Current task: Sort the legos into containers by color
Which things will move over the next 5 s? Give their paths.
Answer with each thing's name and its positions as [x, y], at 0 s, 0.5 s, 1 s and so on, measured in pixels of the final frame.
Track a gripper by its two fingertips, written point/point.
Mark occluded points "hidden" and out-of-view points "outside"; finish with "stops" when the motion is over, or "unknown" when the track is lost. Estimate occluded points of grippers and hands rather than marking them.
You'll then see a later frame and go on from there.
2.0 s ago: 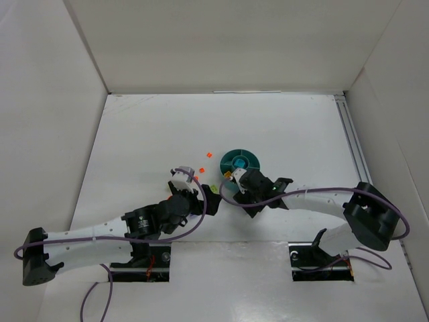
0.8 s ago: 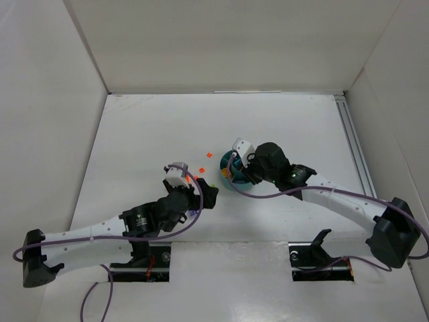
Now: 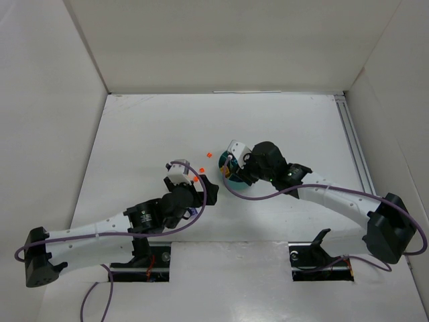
robot's left gripper: [193, 185]/[217, 185] [190, 185]/[213, 181] [184, 209]/[207, 204] [185, 213]/[204, 208] [194, 210]/[201, 209] [216, 184]/[224, 183] [235, 168]/[242, 168] [237, 171]/[245, 171] [233, 172]/[241, 171] [231, 173]/[243, 171] [221, 169]/[246, 163]
robot's right gripper: [236, 174]/[242, 163] [238, 174]/[251, 153] [255, 170]/[272, 152] [263, 172]/[281, 155] [267, 173]/[285, 156] [272, 171]/[292, 155] stops

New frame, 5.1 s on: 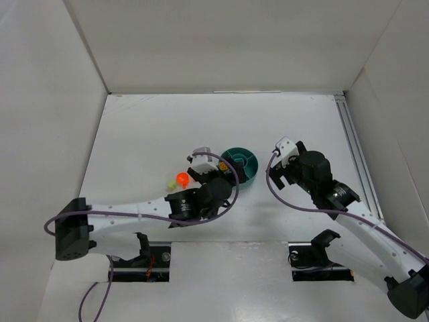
robot's left gripper: [216, 167]/[241, 161] [182, 181]/[205, 169] [170, 188]/[192, 175] [164, 187]/[184, 173] [161, 186]/[180, 171] [161, 185]/[180, 170] [162, 187]/[182, 173] [165, 189]/[184, 175] [165, 190]/[184, 176] [164, 192]/[183, 177] [161, 194]/[177, 179]
robot's right gripper: [271, 171]/[289, 155] [225, 209]/[226, 184] [206, 210]/[201, 188] [213, 203]/[207, 183] [212, 198]/[208, 182] [209, 194]/[207, 187] [221, 169]/[222, 160] [251, 168]/[254, 160] [249, 171]/[252, 163] [249, 172]/[254, 159] [262, 160]/[273, 146]

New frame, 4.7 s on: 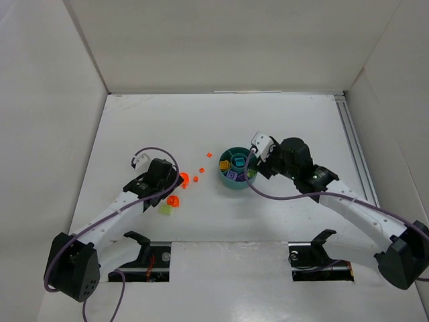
robot's left gripper: [161, 195]/[179, 180] [163, 192]/[177, 179] [167, 187]/[173, 182] [176, 175]/[182, 171] [234, 150]/[241, 151] [257, 156]/[262, 162] [254, 159]/[256, 167] [253, 164]/[254, 172] [252, 159]/[255, 170] [248, 144]/[258, 168] [195, 159]/[221, 156]
robot's right gripper: [255, 164]/[264, 150] [265, 164]/[277, 151] [268, 164]/[280, 151] [279, 162]/[296, 150] [299, 163]/[323, 156] [298, 165]/[321, 157] [296, 166]/[319, 158] [295, 167]/[318, 158] [295, 166]/[317, 157] [293, 167]/[314, 156] [281, 168]/[301, 154]

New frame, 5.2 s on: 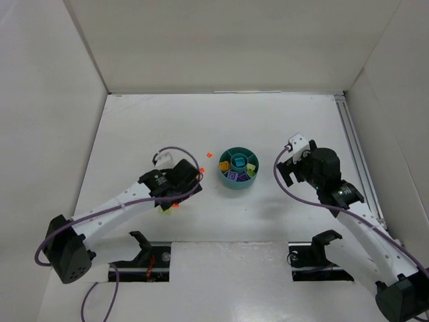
wide pale green lego brick: [166, 209] [167, 210] [167, 210] [168, 209] [170, 208] [171, 199] [170, 186] [261, 147] [262, 152] [263, 159] [262, 159]
robot's left gripper: [172, 201]/[196, 188] [164, 215]/[172, 191] [163, 220]/[170, 198] [162, 212]/[162, 197] [165, 210]/[167, 198] [167, 210]/[169, 203] [176, 170]/[181, 165] [245, 139]/[252, 142] [261, 147]/[265, 153] [261, 155]/[264, 162] [259, 158]/[262, 164]
robot's right gripper: [281, 169]/[301, 154] [278, 171]/[297, 156] [278, 171]/[296, 157] [279, 171]/[298, 157] [280, 172]/[298, 159] [280, 172]/[299, 159] [284, 168]/[305, 156] [292, 167]/[314, 157] stops

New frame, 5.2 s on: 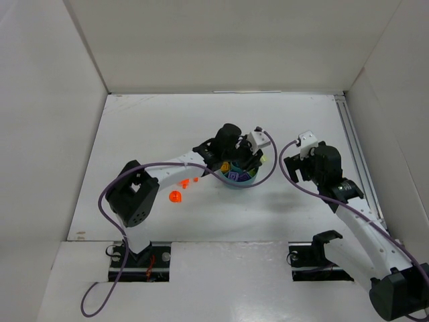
wide pale green lego brick: [262, 159] [259, 159] hidden [251, 166] hidden hidden hidden [251, 167] stops
robot's left gripper: [259, 156]/[261, 163] [256, 155]/[258, 162] [254, 156]/[258, 167] [249, 137]/[263, 158] [172, 157]/[193, 147] [143, 187]/[158, 166] [141, 187]/[154, 166] [145, 190]/[158, 169] stops
robot's right gripper: [291, 168]/[313, 158] [291, 168]/[313, 158] [291, 168]/[313, 158] [290, 167]/[312, 156] [240, 175]/[252, 153] [190, 169]/[194, 154] [184, 181]/[186, 169] [184, 179]/[186, 168] [185, 178]/[186, 169] [181, 174]/[181, 174] [182, 176]/[182, 176]

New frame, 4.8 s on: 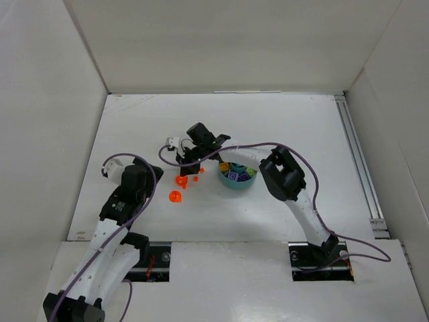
orange round lego dish: [182, 180] [183, 171] [186, 164] hidden hidden hidden hidden hidden hidden hidden hidden
robot's left gripper: [146, 189]/[159, 168] [146, 188]/[159, 168] [147, 186]/[161, 166] [153, 183]/[168, 164] [154, 183]/[169, 165] [154, 183]/[169, 165] [155, 184]/[171, 167] [164, 198]/[177, 186] [167, 195]/[174, 189] [170, 195]/[176, 191] [171, 193]/[176, 190]
robot's right gripper: [181, 175]/[181, 175] [182, 169]/[182, 169] [202, 148]/[202, 148] [245, 133]/[245, 133] [247, 142]/[247, 142] [245, 148]/[245, 148] [242, 151]/[246, 146] [255, 150]/[271, 137] [261, 160]/[275, 148] [266, 161]/[280, 149] [267, 161]/[281, 149]

